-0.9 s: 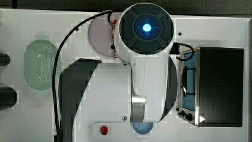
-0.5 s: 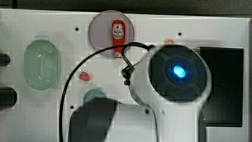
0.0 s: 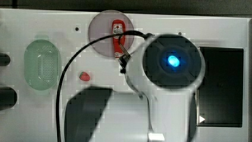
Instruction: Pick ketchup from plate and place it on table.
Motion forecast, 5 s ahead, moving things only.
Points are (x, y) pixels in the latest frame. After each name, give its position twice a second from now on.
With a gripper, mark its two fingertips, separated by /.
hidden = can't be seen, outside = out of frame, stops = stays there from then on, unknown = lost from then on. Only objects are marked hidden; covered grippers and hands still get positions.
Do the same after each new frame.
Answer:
red ketchup bottle: (119, 38) hidden hidden (119, 38) (119, 38) (119, 38) (120, 36) (121, 35) (123, 34) hidden (141, 71)
gripper: (145, 87)/(127, 66) (131, 67)/(115, 52) (126, 59)/(109, 52) (127, 49)/(111, 45) (128, 46)/(112, 44) (127, 42)/(112, 41) (127, 39)/(116, 38) (127, 35)/(116, 34) (127, 37)/(114, 35) (142, 40)/(125, 36) (147, 69)/(133, 65)

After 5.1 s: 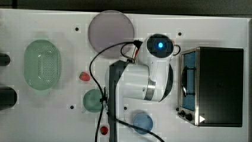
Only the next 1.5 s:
red ketchup bottle: (141, 71) (139, 82) (137, 87) (137, 87)
gripper: (147, 74)/(134, 70) (143, 87)/(130, 82) (143, 89)/(127, 85) (150, 71)/(131, 59)

